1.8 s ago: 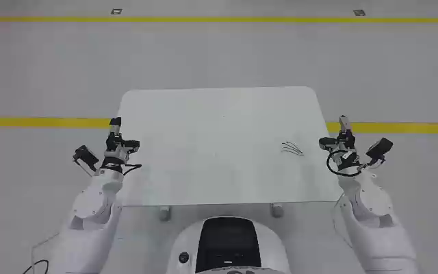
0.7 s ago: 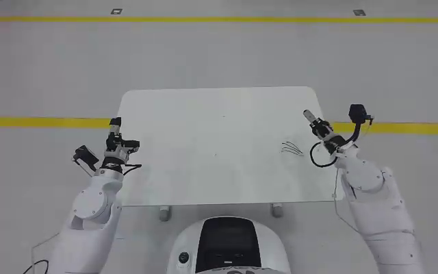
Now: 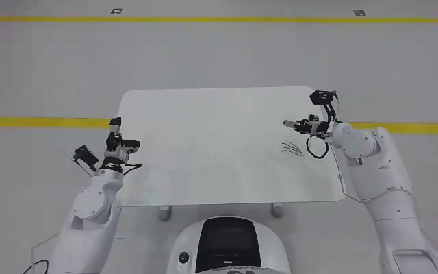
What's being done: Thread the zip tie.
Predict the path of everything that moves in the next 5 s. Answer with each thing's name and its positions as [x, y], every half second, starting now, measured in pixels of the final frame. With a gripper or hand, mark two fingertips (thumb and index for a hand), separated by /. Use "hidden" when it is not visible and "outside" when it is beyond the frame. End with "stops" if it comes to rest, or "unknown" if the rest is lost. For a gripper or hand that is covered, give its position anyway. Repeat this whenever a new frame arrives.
robot's right gripper: [282, 123]/[308, 122] [279, 130]/[307, 115] [275, 138]/[301, 120] [275, 138]/[301, 120] [279, 150]/[303, 128] [274, 155]/[296, 133] [278, 156]/[301, 135] [282, 155]/[305, 134] [287, 152]/[298, 141] [289, 147]/[290, 147] [288, 149]/[288, 149]

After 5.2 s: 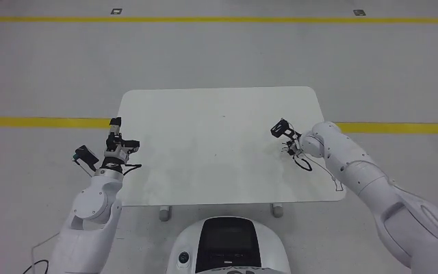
black zip tie: [292, 149] [292, 149] [292, 149] [291, 149] [291, 147] [290, 145] [285, 145] [282, 146] [280, 146] stops
robot's left gripper: [133, 142]/[117, 118] [133, 142]/[117, 118] [133, 142]/[117, 118] [133, 142]/[117, 118] [133, 142]/[117, 118] [133, 142]/[117, 118] [133, 142]/[117, 118] [133, 142]/[117, 118] [133, 142]/[117, 118] [133, 142]/[117, 118] [170, 150]/[165, 129]
robot's right gripper: [289, 149]/[289, 149] [287, 149]/[289, 147] [287, 149]/[290, 146] [288, 147]/[288, 147] [291, 143]/[291, 143] [289, 142]/[289, 142] [282, 146]/[282, 146] [278, 148]/[278, 148] [277, 141]/[278, 141] stops

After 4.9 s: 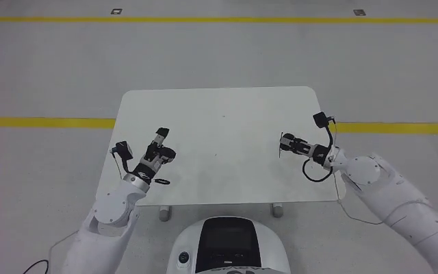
black zip tie: [280, 145] [279, 140] [279, 145] [282, 148] [285, 149] [283, 148] [278, 148] [274, 149] stops
robot's left gripper: [170, 150]/[165, 129] [177, 153]/[175, 133] [220, 164]/[230, 147] [234, 168]/[246, 153] [261, 169]/[276, 155] [266, 164]/[277, 152] [267, 162]/[276, 150] [267, 162]/[274, 149] [266, 161]/[273, 149] [267, 162]/[274, 150] [270, 157]/[274, 150]
robot's right gripper: [278, 140]/[279, 140] [278, 135]/[278, 135] [279, 138]/[279, 138] [282, 136]/[282, 136] [287, 143]/[287, 143] [286, 139]/[286, 139] [281, 140]/[281, 140] [274, 142]/[274, 143] [275, 141]/[275, 142] [275, 146]/[275, 146] [275, 146]/[275, 146]

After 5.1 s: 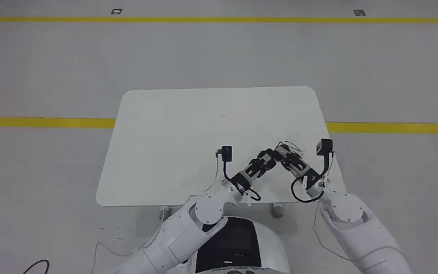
black zip tie: [274, 151] [274, 151] [274, 153] [270, 156] [266, 159] [257, 166] [256, 170] [257, 174] [258, 177] [261, 175] [263, 174]
robot's left gripper: [271, 156]/[274, 151] [272, 154]/[273, 153] [273, 155]/[273, 155] [269, 156]/[269, 155] [260, 159]/[260, 159] [254, 168]/[254, 168] [256, 177]/[255, 177] [256, 177]/[256, 177] [257, 177]/[257, 176] [255, 177]/[255, 177] [253, 176]/[253, 176]
robot's right gripper: [275, 146]/[275, 147] [275, 146]/[275, 147] [277, 146]/[276, 148] [290, 143]/[283, 155] [295, 148]/[281, 164] [293, 157]/[277, 174] [289, 155]/[270, 174] [283, 160]/[265, 179] [282, 161]/[263, 180] [277, 164]/[261, 180] [269, 170]/[269, 171]

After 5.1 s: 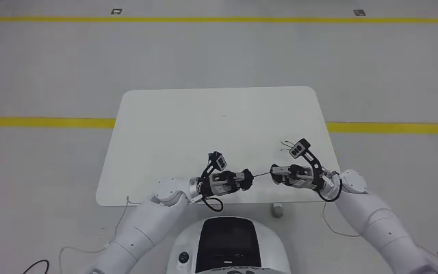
robot's left gripper: [253, 176]/[253, 176] [253, 177]/[253, 177] [255, 182]/[253, 173] [251, 186]/[242, 162] [257, 188]/[256, 172] [258, 185]/[258, 169] [260, 186]/[258, 168] [261, 186]/[258, 167] [260, 185]/[257, 167] [261, 188]/[259, 170] [263, 189]/[259, 169]

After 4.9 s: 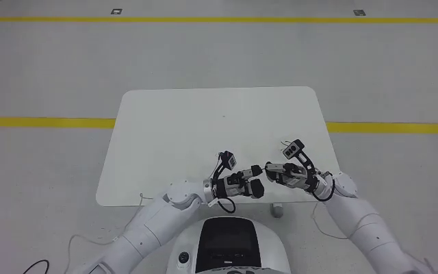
black zip tie: [257, 171] [254, 173] [256, 175] [257, 176] [257, 176] [259, 177] [264, 176] [264, 175] [263, 175] [263, 178] [262, 179]
robot's left gripper: [263, 189]/[259, 169] [262, 186]/[256, 165] [261, 185]/[255, 164] [260, 185]/[255, 165] [261, 187]/[258, 168] [263, 184]/[263, 173] [261, 180]/[259, 168] [260, 177]/[257, 165] [261, 180]/[259, 167] [262, 181]/[260, 168] [264, 183]/[263, 172]
robot's right gripper: [265, 167]/[264, 167] [262, 170]/[261, 170] [263, 173]/[263, 173] [263, 174]/[263, 174] [264, 174]/[264, 174] [264, 175]/[264, 175] [270, 174]/[270, 174] [271, 175]/[271, 176] [269, 173]/[269, 174] [268, 176]/[268, 177] [269, 177]/[269, 178]

